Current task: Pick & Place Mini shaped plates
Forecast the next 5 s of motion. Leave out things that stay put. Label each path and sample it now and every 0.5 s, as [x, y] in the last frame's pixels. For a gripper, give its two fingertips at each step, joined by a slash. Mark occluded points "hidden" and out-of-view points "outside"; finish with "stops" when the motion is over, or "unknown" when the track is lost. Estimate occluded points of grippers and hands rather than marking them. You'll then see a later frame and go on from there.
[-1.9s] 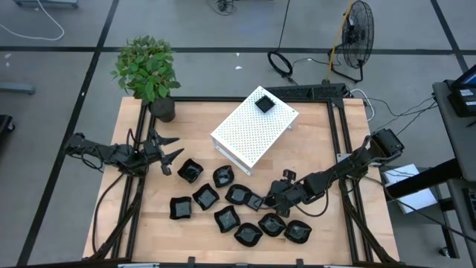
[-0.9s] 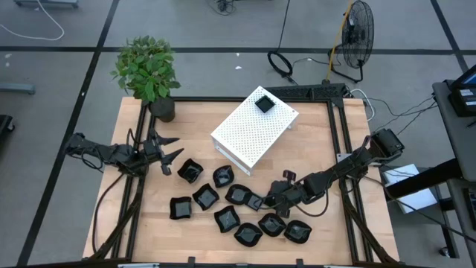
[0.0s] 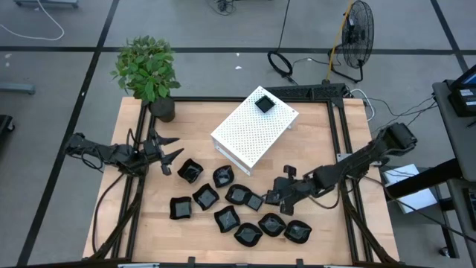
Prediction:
small black square plate: [273, 197] [267, 174] [257, 137] [260, 101] [264, 100] stops
robot's right gripper: [272, 192]/[272, 192] [271, 173]/[271, 173] [258, 135]/[258, 135] [263, 86]/[263, 86] [267, 95]/[267, 95] [267, 98]/[268, 98] [268, 96]/[270, 94] [259, 151]/[259, 146] [263, 203]/[263, 197] [254, 199]/[256, 194] [257, 198]/[258, 193]

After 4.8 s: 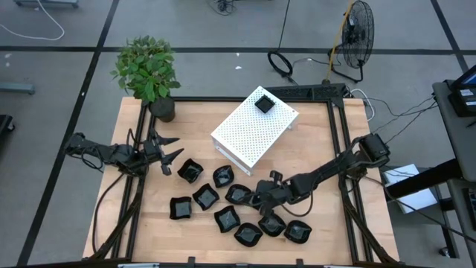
small black square plate: [254, 202] [254, 202] [254, 202] [254, 202] [257, 202] [261, 192] [262, 156] [262, 109] [264, 102] stops
robot's right gripper: [257, 197]/[259, 192] [257, 198]/[258, 193] [257, 196]/[258, 195] [258, 196]/[258, 195] [258, 196]/[258, 196] [262, 186]/[262, 186] [266, 150]/[266, 150] [265, 98]/[265, 98] [270, 94]/[270, 94] [270, 97]/[270, 96] [271, 94]/[274, 93]

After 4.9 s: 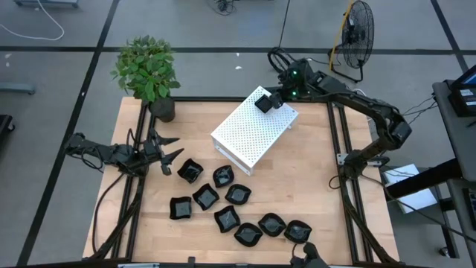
robot's right gripper: [269, 96]/[271, 95] [295, 105]/[297, 103] [322, 132]/[322, 132] [310, 137]/[310, 137] [297, 155]/[297, 155] [299, 164]/[299, 164] stops

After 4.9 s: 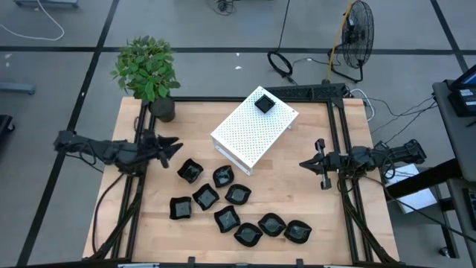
black wavy-edged plate: [190, 170] [191, 171] [191, 172] [193, 171] [203, 164] [220, 129] [239, 113] [245, 112] stops
robot's left gripper: [180, 138]/[183, 144] [183, 164]/[189, 171] [181, 167]/[188, 172] [185, 166]/[185, 167] [196, 158]/[196, 158] [217, 115]/[217, 115] [236, 102]/[236, 102] [238, 105]/[238, 105] [236, 106]/[237, 107] [224, 112]/[227, 116] [189, 171]/[193, 174]

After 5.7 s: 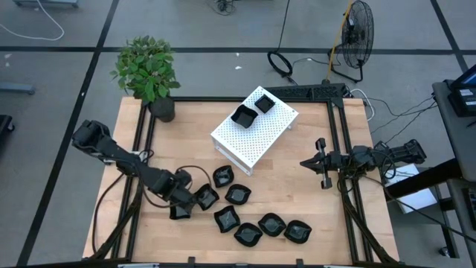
black wavy-edged plate: [181, 208] [181, 208] [181, 208] [182, 207] [184, 206] [193, 202] [212, 165] [241, 108] [243, 111] [243, 114] [242, 117]
robot's left gripper: [177, 191]/[183, 197] [178, 192]/[181, 198] [179, 193]/[181, 198] [183, 197]/[183, 198] [185, 197]/[185, 197] [187, 194]/[187, 194] [206, 156]/[206, 156] [235, 97]/[235, 97] [242, 103]/[242, 103] [235, 105]/[236, 106] [236, 106]/[238, 108]

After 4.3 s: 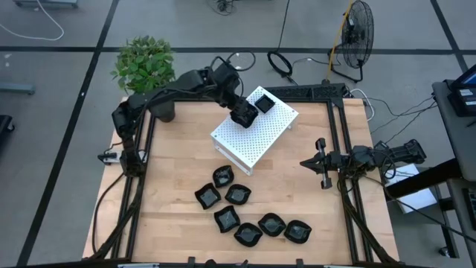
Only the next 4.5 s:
black wavy-edged plate: [207, 196] [207, 196] [207, 196] [207, 196] [207, 196] [207, 195] [207, 195] [207, 197] [227, 150] [238, 106]
robot's left gripper: [238, 104]/[238, 104] [236, 106]/[237, 106] [230, 110]/[234, 115] [207, 161]/[211, 168] [200, 182]/[205, 188] [200, 185]/[204, 191] [200, 186]/[203, 190] [202, 187]/[202, 187] [222, 143]/[222, 143] [231, 99]/[231, 99]

